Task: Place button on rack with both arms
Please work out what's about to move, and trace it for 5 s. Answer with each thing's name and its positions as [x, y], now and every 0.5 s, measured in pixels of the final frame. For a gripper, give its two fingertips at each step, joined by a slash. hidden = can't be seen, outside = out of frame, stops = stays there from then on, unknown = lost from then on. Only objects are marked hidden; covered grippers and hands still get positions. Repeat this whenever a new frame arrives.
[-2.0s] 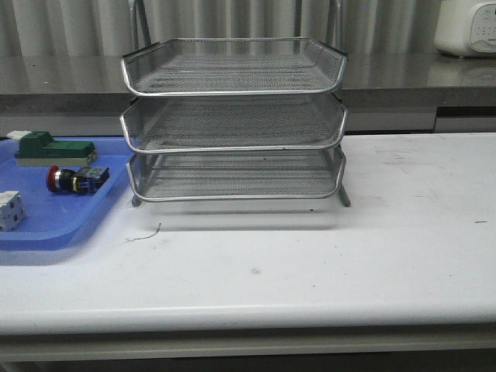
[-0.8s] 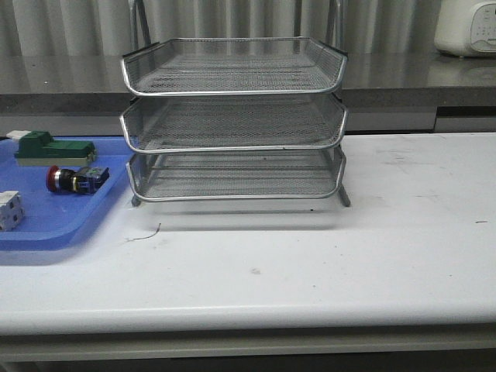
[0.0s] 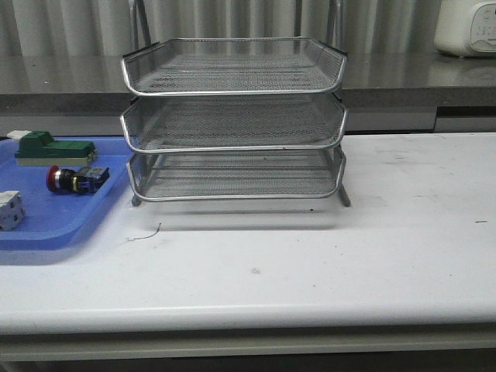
silver mesh rack tray: [234, 122] [234, 122] [234, 122] [234, 122] [234, 122] [234, 122] [232, 120] [231, 127] [231, 138] [232, 151] [232, 153]
robot's right gripper: outside outside outside [413, 107]/[461, 130] [328, 106]/[359, 133] [318, 122]/[339, 141] [326, 129]/[331, 134] [329, 137]/[334, 142] [342, 155]/[348, 161] [360, 180]/[367, 187] [356, 179]/[384, 204]

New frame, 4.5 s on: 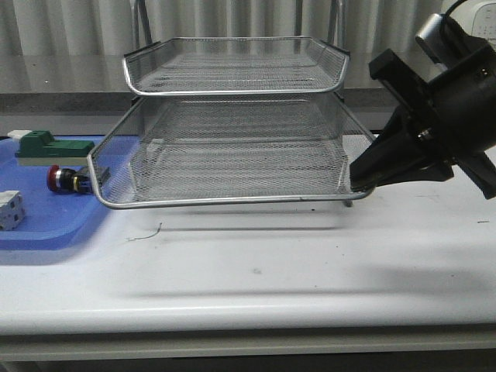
robot's left gripper: outside outside outside outside outside outside outside outside [29, 104]/[55, 118] [62, 144]/[80, 158] [86, 162]/[101, 178]
robot's right gripper: [360, 180]/[366, 186] [357, 179]/[383, 202] [378, 56]/[400, 79] outside outside outside stops

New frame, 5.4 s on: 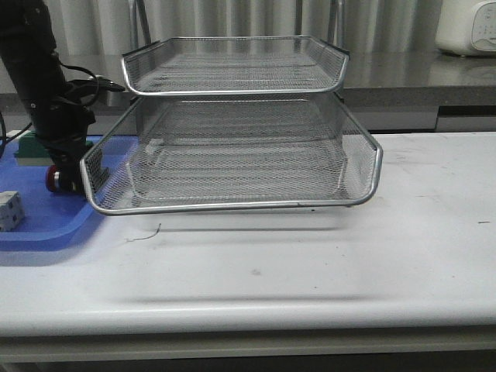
red push button switch: [77, 180] [72, 182] [63, 178] [30, 129] [7, 43] [104, 42] [204, 117] [226, 152] stops
robot's left gripper: [81, 178]/[95, 195] [82, 182]/[91, 192] [69, 181]/[77, 189] [49, 140]/[60, 145] outside [97, 17]/[113, 18] [243, 134]/[260, 143] [242, 140]/[268, 155] [231, 120]/[260, 134] [225, 74]/[229, 75] [36, 17]/[36, 17]

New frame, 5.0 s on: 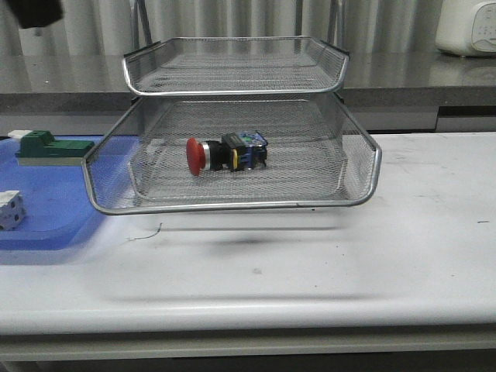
robot's left gripper: [47, 17]/[47, 17] outside outside stops
robot's right gripper: outside outside outside outside outside outside outside outside outside [397, 50]/[397, 50] [239, 237]/[239, 237]

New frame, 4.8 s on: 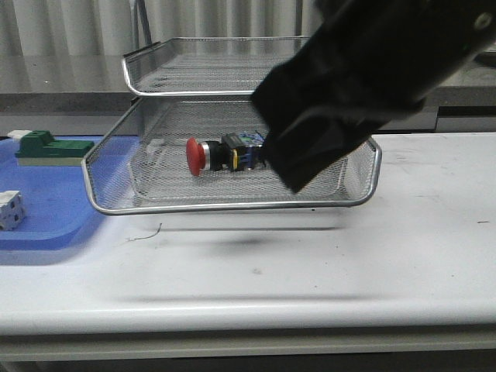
red push button switch: [226, 153] [226, 153] [227, 146] [228, 127] [230, 119] stops
silver mesh rack tray: [232, 154] [232, 154] [232, 147] [234, 131] [234, 123] stops
robot's right gripper: [278, 152]/[278, 152] [219, 268]/[219, 268] [216, 237]/[216, 237] [215, 198]/[215, 198] [218, 181]/[218, 181] [226, 159]/[226, 159] [422, 48]/[423, 48] outside outside stops

